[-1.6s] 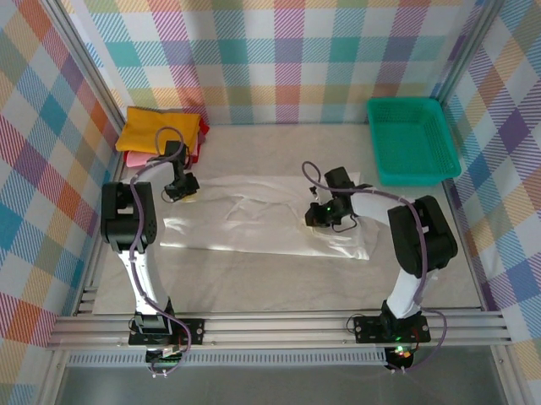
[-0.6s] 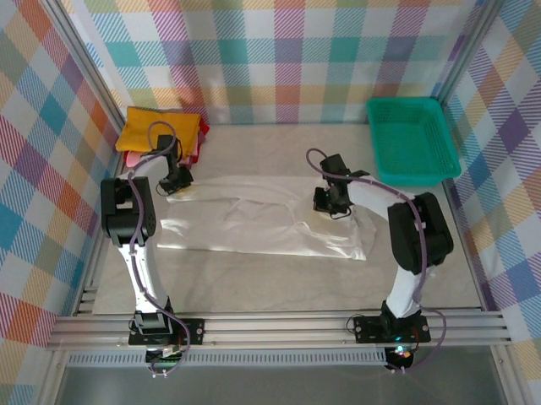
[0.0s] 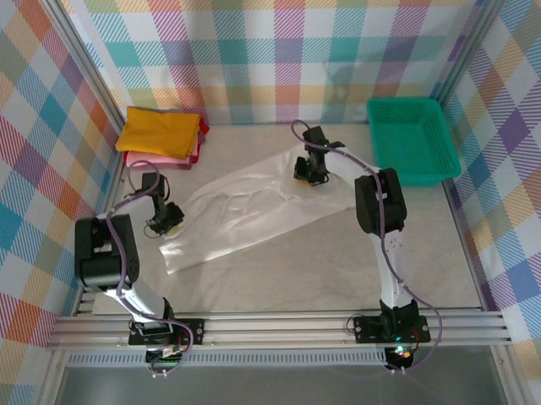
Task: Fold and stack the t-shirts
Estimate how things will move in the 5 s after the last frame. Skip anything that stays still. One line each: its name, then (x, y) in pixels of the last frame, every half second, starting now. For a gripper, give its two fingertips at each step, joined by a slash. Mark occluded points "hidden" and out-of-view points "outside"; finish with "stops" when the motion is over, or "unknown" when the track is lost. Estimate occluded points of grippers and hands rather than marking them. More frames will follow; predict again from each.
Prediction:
white t-shirt: (258, 208) (254, 205) (252, 204) (256, 205) (278, 207) (280, 207) (281, 207) (287, 201) stops
robot's left gripper: (172, 226)/(177, 222) (163, 227)/(168, 224) (189, 194)/(194, 192) (199, 219)/(204, 218) (246, 244)/(251, 243) (254, 194)/(258, 194) (263, 180)/(266, 180) (263, 175)/(267, 174) (238, 173)/(249, 171) (233, 259)/(247, 256) (240, 276)/(254, 274)
robot's right gripper: (299, 177)/(304, 179) (302, 163)/(308, 165) (307, 181)/(312, 182) (307, 168)/(311, 170) (299, 143)/(304, 146) (312, 158)/(316, 159) (312, 175)/(313, 176) (308, 168)/(311, 169) (317, 185)/(324, 188) (326, 245)/(337, 249) (325, 248)/(336, 253)

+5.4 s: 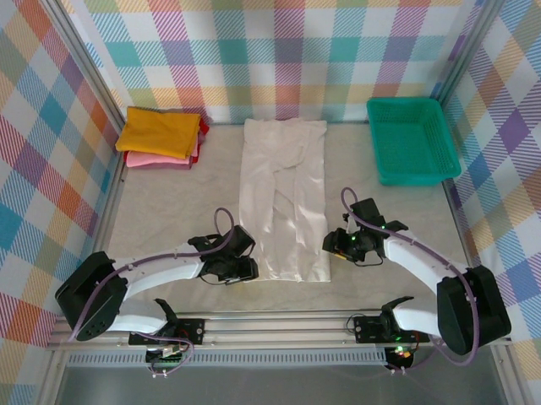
white t-shirt: (284, 201) (284, 201) (284, 201) (284, 204) (283, 208) (283, 197) (283, 183) (283, 176) (282, 173) stops
robot's left gripper: (242, 277)/(253, 275) (248, 277)/(249, 277) (248, 275)/(248, 275) (247, 275)/(247, 275) (239, 288)/(240, 288) (248, 258)/(248, 258) (248, 204)/(248, 204) (245, 179)/(245, 179) (246, 167)/(246, 167) (228, 153)/(247, 153) (244, 195)/(254, 194)
robot's right gripper: (324, 248)/(335, 252) (325, 254)/(335, 259) (319, 272)/(330, 277) (322, 275)/(323, 275) (327, 285)/(328, 285) (323, 257)/(323, 258) (321, 210)/(322, 211) (321, 186)/(321, 186) (318, 166)/(319, 166) (318, 149)/(329, 154) (303, 201)/(304, 202)

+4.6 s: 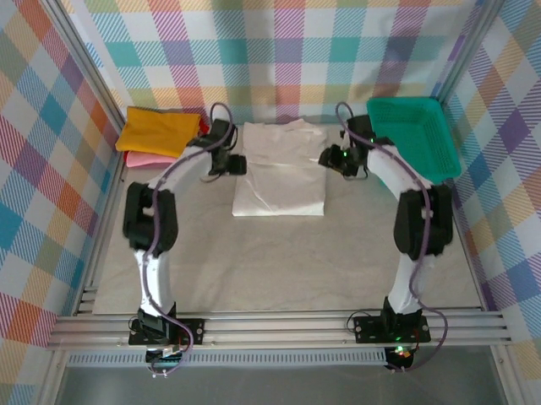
white t-shirt: (281, 170) (281, 170) (280, 177) (278, 186) (277, 183) stops
robot's left gripper: (223, 169)/(241, 169) (241, 201)/(251, 200) (235, 212)/(244, 210) (239, 191)/(250, 189) (247, 180)/(254, 179) (241, 145)/(250, 143) (222, 180)/(235, 176) (229, 229)/(242, 225) (227, 228)/(241, 224) (227, 227)/(235, 225) (224, 218)/(236, 214)
robot's right gripper: (321, 163)/(331, 168) (305, 206)/(305, 206) (311, 220)/(312, 220) (311, 196)/(313, 197) (301, 178)/(302, 179) (306, 154)/(309, 156) (312, 183)/(319, 187) (316, 216)/(324, 221) stops

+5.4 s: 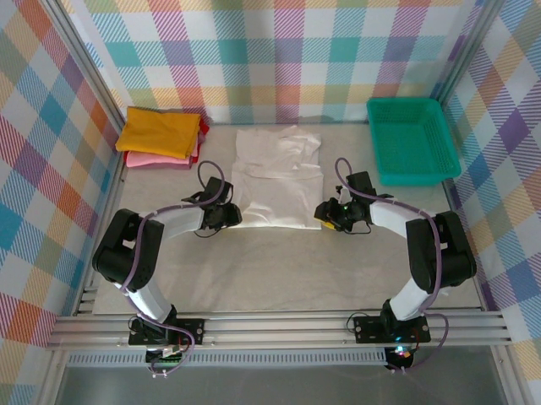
white t-shirt: (276, 179) (276, 179) (274, 180) (274, 189) (273, 196) (272, 193) (273, 185) (273, 182) stops
robot's left gripper: (229, 220)/(237, 218) (233, 222)/(233, 222) (232, 222)/(232, 222) (229, 229)/(229, 229) (219, 246)/(220, 246) (219, 194)/(219, 194) (227, 162)/(227, 162) (222, 146)/(234, 144) (230, 176)/(239, 173) (224, 172)/(238, 166) (216, 189)/(235, 181)
robot's right gripper: (315, 217)/(323, 222) (315, 216)/(325, 222) (309, 217)/(318, 223) (314, 227)/(314, 227) (321, 243)/(321, 243) (318, 189)/(319, 189) (316, 162)/(316, 162) (307, 138)/(313, 142) (305, 172)/(305, 173) (307, 167)/(309, 168) (294, 183)/(297, 184)

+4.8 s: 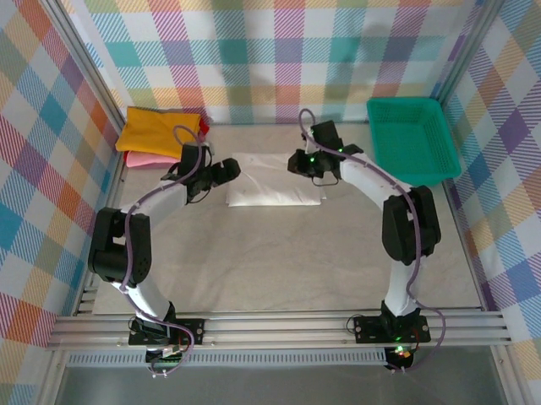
white t-shirt: (275, 180) (275, 180) (275, 180) (275, 180) (275, 178) (259, 163) (238, 145) (213, 127) (180, 111) (168, 115) (165, 126)
robot's left gripper: (216, 176)/(235, 168) (221, 200)/(239, 191) (222, 199)/(240, 191) (229, 195)/(245, 188) (245, 183)/(253, 180) (246, 178)/(247, 178) (223, 129)/(224, 129) (195, 100)/(197, 101) (160, 86)/(161, 86) (135, 103)/(136, 103) (103, 109)/(133, 111)
robot's right gripper: (291, 167)/(294, 168) (296, 191)/(299, 192) (295, 191)/(298, 192) (296, 191)/(298, 192) (296, 191)/(298, 192) (301, 173)/(311, 178) (301, 176)/(313, 182) (294, 182)/(308, 189) (291, 185)/(306, 193) (287, 186)/(303, 194) (285, 183)/(301, 191)

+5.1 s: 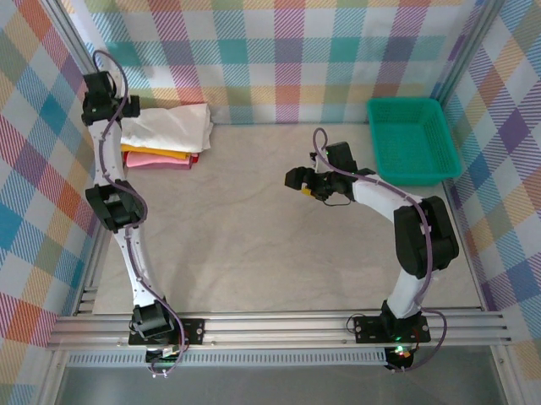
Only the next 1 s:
robot's left gripper: (100, 100)/(131, 102) (162, 139)/(196, 140) (174, 212)/(204, 214)
robot's right gripper: (285, 183)/(301, 191) (311, 175)/(338, 174) (345, 203)/(376, 201)

